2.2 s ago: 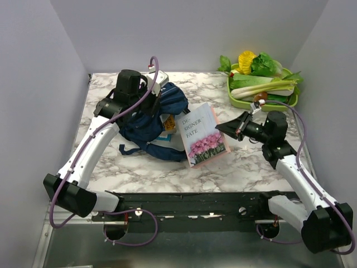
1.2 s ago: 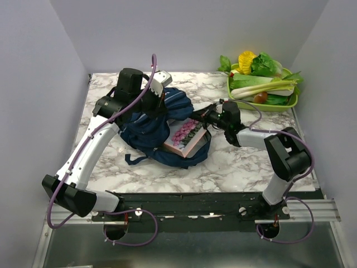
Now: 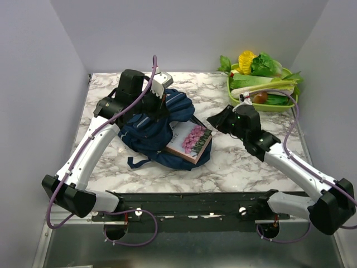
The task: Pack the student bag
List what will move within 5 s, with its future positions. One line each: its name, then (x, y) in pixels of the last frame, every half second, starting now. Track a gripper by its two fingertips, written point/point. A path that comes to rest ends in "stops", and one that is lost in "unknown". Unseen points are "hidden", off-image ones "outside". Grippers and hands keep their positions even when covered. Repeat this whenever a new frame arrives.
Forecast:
navy blue backpack: (162, 130) (162, 130) (163, 130) (171, 131) (179, 132) (182, 129) (186, 127) stops
book with pink tulip cover: (181, 137) (177, 136) (168, 129) hidden hidden hidden hidden hidden hidden hidden hidden
robot's left gripper: (170, 112)/(170, 112) (170, 112)/(170, 112) (170, 112)/(170, 112) (173, 113)/(173, 113) (199, 128)/(199, 128) (215, 117)/(217, 119) (216, 112)/(221, 117) (202, 102)/(209, 110) (178, 128)/(181, 134) (180, 159)/(182, 164) (180, 155)/(182, 162)
robot's right gripper: (208, 119)/(210, 120) (205, 142)/(205, 142) (184, 137)/(184, 137) (184, 138)/(189, 139) (186, 169)/(193, 167) (189, 170)/(198, 169) (198, 167)/(207, 166) (200, 168)/(204, 168) (207, 166)/(207, 166) (201, 170)/(209, 169) (198, 167)/(205, 166)

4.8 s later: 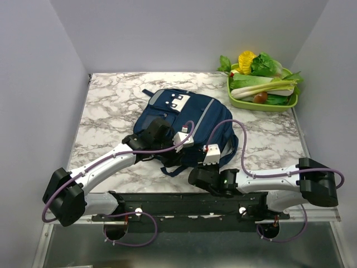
robot's left gripper: (179, 157)/(181, 164) (180, 153)/(182, 160) (180, 153)/(183, 160) (181, 150)/(184, 157) (181, 151)/(184, 162) (184, 151)/(187, 161) (184, 149)/(185, 153) (185, 151)/(186, 154) (184, 150)/(185, 153) (182, 149)/(183, 151) (183, 152)/(184, 157)
robot's right gripper: (199, 168)/(207, 167) (196, 165)/(203, 164) (195, 164)/(199, 163) (199, 163)/(199, 163) (201, 165)/(201, 165) (199, 168)/(206, 167) (197, 166)/(212, 167) (194, 159)/(205, 160) (199, 159)/(201, 159) (204, 160)/(204, 160) (209, 162)/(209, 162)

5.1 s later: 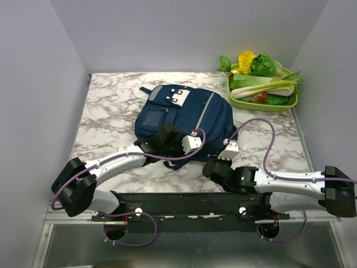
navy blue backpack: (185, 122) (185, 122) (185, 121) (183, 120) (182, 120) (182, 120) (183, 120) (183, 121) (185, 124) (190, 127) (193, 128)
robot's left gripper: (185, 152)/(187, 159) (192, 152)/(193, 155) (190, 153)/(190, 153) (187, 154)/(187, 154) (188, 152)/(188, 152) (188, 153)/(188, 153) (187, 153)/(187, 153) (188, 153)/(188, 153) (189, 153)/(189, 153) (175, 152)/(175, 152) (171, 145)/(171, 145)
robot's right gripper: (210, 162)/(210, 162) (211, 161)/(211, 161) (224, 154)/(224, 154) (215, 150)/(224, 154) (205, 157)/(212, 159) (198, 155)/(203, 157) (198, 156)/(202, 158) (200, 154)/(200, 154) (212, 156)/(212, 156) (227, 157)/(227, 157) (219, 156)/(226, 162)

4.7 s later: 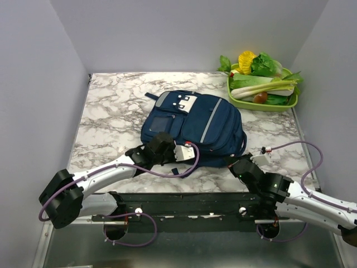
navy blue backpack: (193, 128) (193, 128) (192, 128) (193, 128) (191, 125) (184, 121) (184, 121) (185, 121) stops
robot's left gripper: (172, 152)/(172, 152) (172, 142)/(172, 142) (172, 145)/(172, 145) (172, 139)/(174, 143) (161, 138)/(161, 138) (134, 109)/(134, 109) (153, 123)/(153, 123) (154, 127)/(154, 127) (164, 126)/(164, 126) (170, 128)/(170, 129) (171, 129)/(171, 129)
robot's right gripper: (226, 158)/(226, 158) (219, 156)/(228, 161) (224, 164)/(235, 166) (223, 163)/(235, 162) (210, 162)/(221, 159) (195, 162)/(204, 159) (193, 169)/(200, 167) (196, 164)/(203, 163) (193, 164)/(198, 163) (189, 164)/(197, 163) (192, 164)/(194, 164)

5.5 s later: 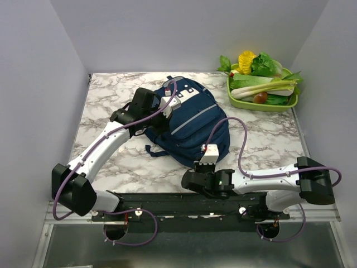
robot's left gripper: (170, 129)/(170, 129) (186, 145)/(187, 149) (188, 154)/(190, 160) (193, 152)/(194, 160) (196, 156)/(196, 156) (195, 157)/(195, 157) (194, 154)/(194, 154) stops
robot's right gripper: (196, 166)/(198, 166) (199, 168)/(201, 169) (200, 169)/(201, 169) (200, 169)/(202, 169) (201, 169)/(202, 169) (217, 162)/(217, 162) (202, 166)/(211, 165) (195, 162)/(203, 162) (195, 161)/(197, 161) (203, 162)/(203, 162) (209, 159)/(209, 159)

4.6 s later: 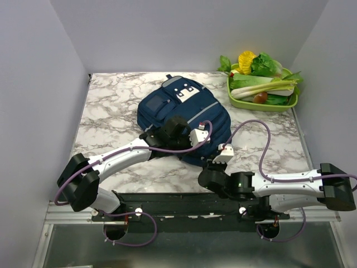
navy blue backpack: (185, 119) (185, 119) (184, 121) (178, 118) (176, 117) (176, 117) (175, 115) (175, 114) (175, 113) (175, 113) (175, 110)
robot's left gripper: (194, 151)/(194, 151) (193, 152)/(193, 152) (190, 154)/(190, 154) (156, 142)/(156, 142) (158, 154)/(158, 154) (161, 153)/(161, 153) (164, 156)/(164, 156) (161, 152)/(161, 152) (153, 145)/(153, 145) stops
robot's right gripper: (204, 162)/(204, 162) (211, 158)/(211, 158) (210, 156)/(219, 157) (212, 125)/(222, 126) (186, 133)/(188, 132) (179, 153)/(179, 153) (174, 140)/(174, 140) (175, 147)/(183, 142) (170, 149)/(175, 140) (172, 154)/(174, 150) (175, 144)/(175, 144)

